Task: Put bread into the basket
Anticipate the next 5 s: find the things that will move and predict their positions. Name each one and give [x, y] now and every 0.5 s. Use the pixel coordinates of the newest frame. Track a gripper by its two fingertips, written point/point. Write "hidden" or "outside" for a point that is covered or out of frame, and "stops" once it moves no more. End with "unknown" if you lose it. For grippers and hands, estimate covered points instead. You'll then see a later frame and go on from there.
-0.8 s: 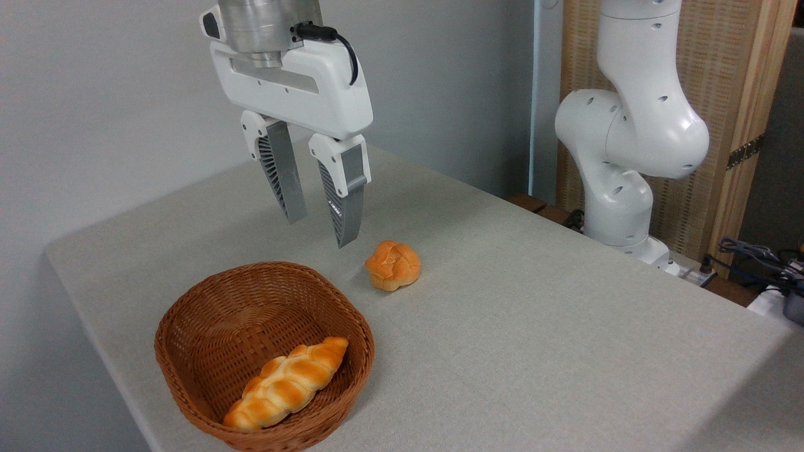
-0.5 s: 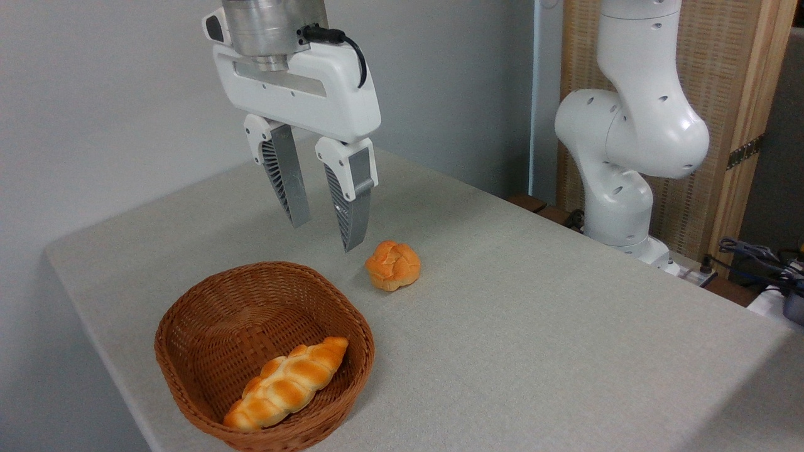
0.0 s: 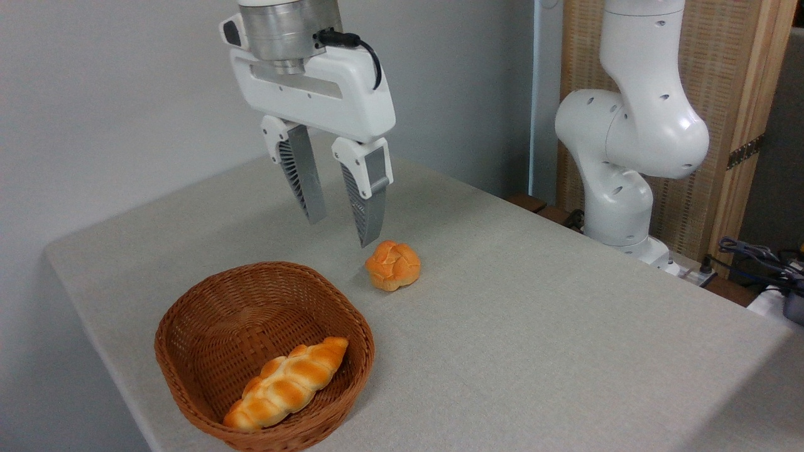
round orange bread roll: [393, 266] [393, 266] [393, 266] [393, 266] [393, 266] [393, 266] [393, 268] [389, 254] [335, 235] [284, 272] [266, 295]
white gripper with gray fingers: [318, 220]/[371, 242] [349, 206]/[384, 231] [374, 227]/[407, 253] [380, 243]/[412, 269] [381, 253]/[411, 279] [382, 257]/[408, 280] [385, 259]/[405, 276] [381, 243]/[399, 259] [328, 223]/[345, 240] [279, 260]/[294, 279] [261, 282]/[277, 303]

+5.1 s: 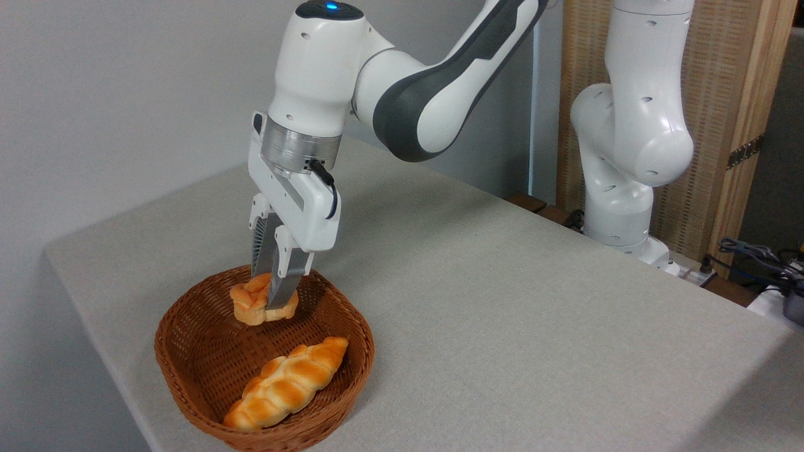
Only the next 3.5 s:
round orange bread roll: [264, 299] [256, 335] [265, 335] stops
white gripper with gray fingers: [259, 286]/[275, 308] [251, 275]/[275, 311] [257, 250]/[284, 287] [292, 232]/[331, 262] [310, 224]/[356, 247] [304, 218]/[348, 241] [308, 222]/[354, 246] [311, 226]/[361, 250]

